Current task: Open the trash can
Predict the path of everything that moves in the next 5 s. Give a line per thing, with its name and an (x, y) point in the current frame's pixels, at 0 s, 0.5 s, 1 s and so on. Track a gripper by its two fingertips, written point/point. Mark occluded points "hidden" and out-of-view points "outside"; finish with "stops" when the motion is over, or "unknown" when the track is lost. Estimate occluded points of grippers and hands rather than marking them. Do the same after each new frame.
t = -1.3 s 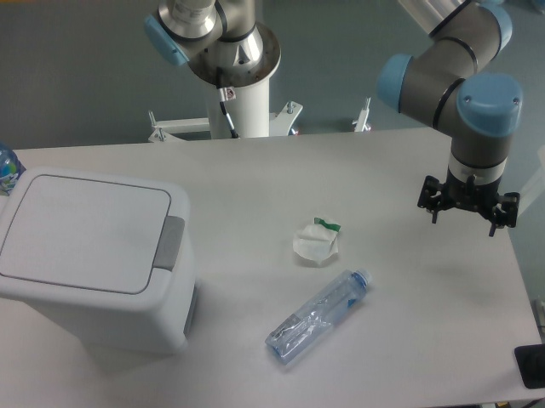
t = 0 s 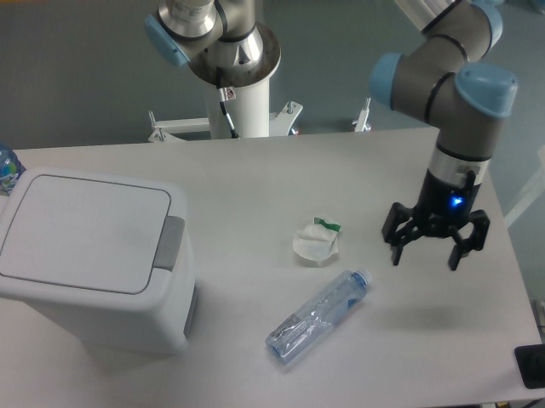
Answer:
gripper: (460, 261)/(406, 257) (362, 286)/(302, 282) (268, 264)/(202, 251) (250, 262)/(186, 249) (248, 260)/(185, 247) (247, 262)/(184, 249) (247, 262)/(184, 250) (247, 262)/(184, 250) (247, 263)/(185, 251) (307, 258)/(243, 250) (427, 249)/(371, 244)

